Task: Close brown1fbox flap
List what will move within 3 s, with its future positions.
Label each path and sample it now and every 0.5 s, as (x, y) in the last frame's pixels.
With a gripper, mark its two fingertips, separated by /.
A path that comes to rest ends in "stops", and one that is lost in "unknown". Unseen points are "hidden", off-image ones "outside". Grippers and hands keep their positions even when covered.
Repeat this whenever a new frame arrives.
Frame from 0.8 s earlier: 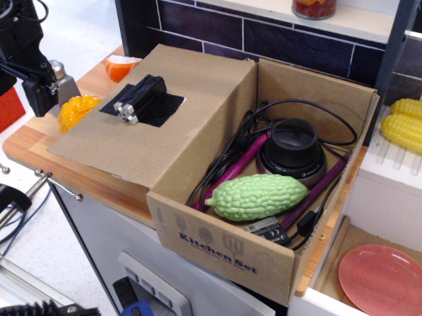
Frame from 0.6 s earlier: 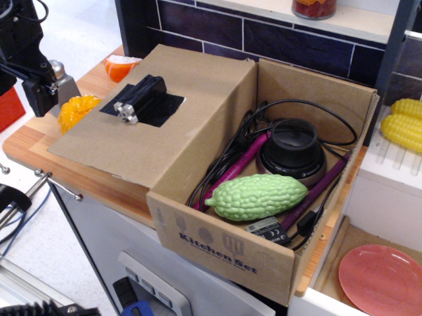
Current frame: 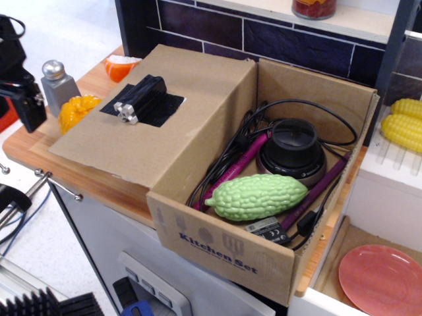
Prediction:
brown cardboard box flap: (153, 113) (153, 112) (153, 111) (153, 94) (167, 72) (239, 101) (278, 150)
black robot gripper: (0, 122)/(32, 132) (23, 137)/(54, 138) (46, 149)/(75, 134) (41, 113)/(73, 98) (59, 57)/(96, 43) (141, 68)/(197, 78) (285, 134)/(357, 152)

